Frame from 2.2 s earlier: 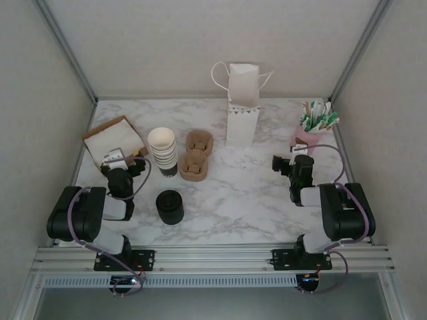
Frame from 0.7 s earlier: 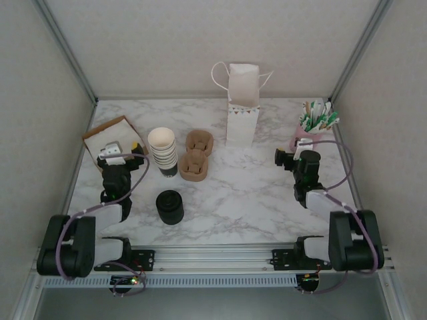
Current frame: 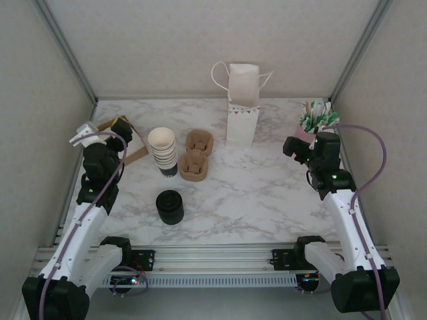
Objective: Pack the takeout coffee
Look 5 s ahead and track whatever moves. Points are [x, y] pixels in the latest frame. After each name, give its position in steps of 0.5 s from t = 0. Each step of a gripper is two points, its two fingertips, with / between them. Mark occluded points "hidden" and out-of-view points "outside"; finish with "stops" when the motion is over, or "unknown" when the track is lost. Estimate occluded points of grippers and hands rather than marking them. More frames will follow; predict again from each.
robot's left gripper: [97, 134]/[117, 119] [114, 143]/[131, 127] [119, 152]/[131, 134] [131, 159]/[138, 148] [134, 162]/[140, 152] [138, 163]/[144, 155] stops
robot's right gripper: [291, 142]/[314, 151] [276, 146]/[297, 156] [227, 142]/[246, 142] [186, 134]/[200, 131] [175, 132]/[186, 129] [172, 134]/[179, 132] [172, 133]/[176, 132] [171, 134]/[175, 133] [173, 133]/[173, 133] [171, 133]/[171, 133] [170, 130]/[170, 130]

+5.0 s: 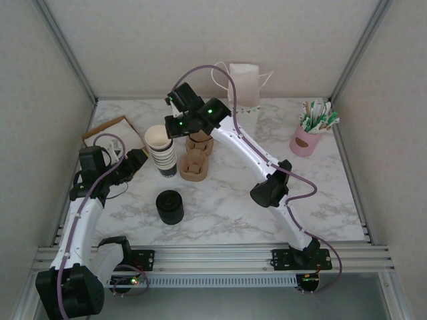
paper coffee cup: [159, 141] [159, 129] [188, 122] [221, 152] [238, 168] [235, 170] [236, 173] stops
robot's left gripper: [140, 164]/[147, 155] [133, 156]/[143, 144] [123, 138]/[134, 124] [151, 133]/[162, 120] [165, 141]/[182, 130] [153, 149]/[172, 137] [153, 156]/[172, 145] [151, 167]/[169, 156] [155, 185]/[177, 177] [159, 197]/[184, 195] [158, 198]/[183, 198]
robot's right gripper: [171, 130]/[171, 130] [173, 117]/[173, 117] [204, 104]/[204, 104] [240, 144]/[240, 144] [253, 160]/[253, 160] [247, 162]/[247, 162] [244, 163]/[253, 164] [244, 160]/[268, 162] [248, 163]/[272, 165] [246, 163]/[270, 165] [245, 169]/[269, 171]

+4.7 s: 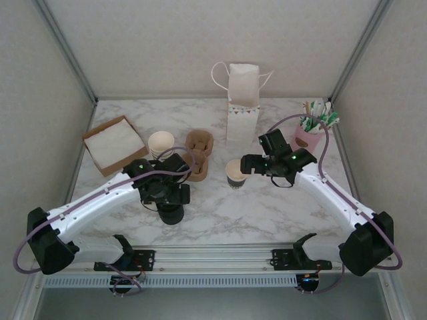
robot's left gripper: [158, 198]/[183, 197] [158, 198]/[182, 198] [158, 198]/[180, 199] [157, 198]/[179, 200] [158, 199]/[179, 200] [159, 199]/[180, 200] [158, 199]/[179, 200] [159, 200]/[177, 201] stops
robot's right gripper: [246, 166]/[270, 168] [243, 170]/[266, 171] [240, 170]/[262, 171] [240, 171]/[261, 172] [240, 171]/[261, 172] [240, 171]/[261, 172] [239, 171]/[260, 172] [237, 172]/[258, 173] [232, 175]/[253, 175] [213, 191]/[224, 193] [198, 203]/[201, 205]

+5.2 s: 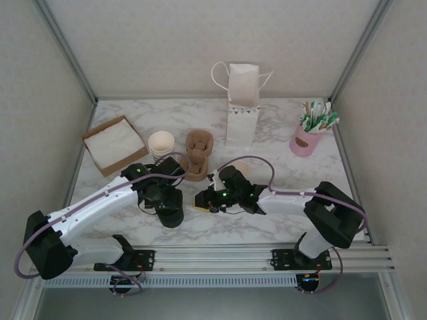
robot's right gripper: [193, 205]/[196, 207] [186, 205]/[189, 207] [184, 206]/[187, 208] stops

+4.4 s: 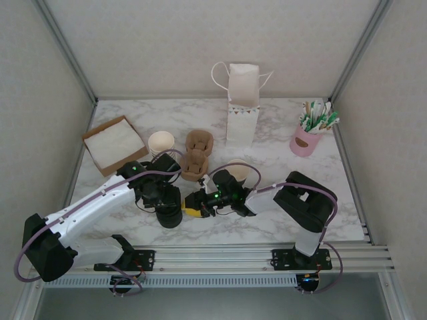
black plastic lid: [167, 200] [167, 196] [166, 193] [185, 182] [204, 171] [219, 169] [233, 168] [236, 169] stops
robot's left gripper: [159, 203]/[175, 201] [159, 201]/[175, 199] [158, 195]/[174, 193] [167, 182]/[183, 181] [193, 168]/[209, 168] [221, 160]/[237, 162] [228, 162]/[243, 165] [230, 166]/[244, 170] stops
robot's right gripper: [182, 208]/[186, 212] [182, 206]/[187, 210] [186, 200]/[194, 203] [225, 176]/[244, 181] [261, 173]/[280, 184] [269, 177]/[287, 191] stops

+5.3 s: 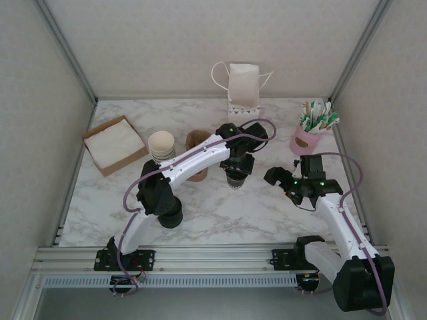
robot's left gripper: [231, 166]/[245, 170] [230, 165]/[244, 169] [230, 165]/[245, 168] [230, 165]/[245, 169] [230, 165]/[244, 169] [229, 165]/[244, 169] [228, 166]/[242, 170] [228, 167]/[243, 170] [227, 167]/[244, 171] [227, 162]/[249, 166] [216, 157]/[228, 157]
robot's right gripper: [267, 178]/[284, 192] [267, 178]/[284, 192] [267, 178]/[284, 192] [267, 179]/[284, 192] [267, 179]/[284, 192] [267, 179]/[284, 192] [266, 178]/[283, 191] [266, 178]/[283, 191] [266, 178]/[283, 191] [266, 172]/[282, 185] [265, 161]/[267, 163]

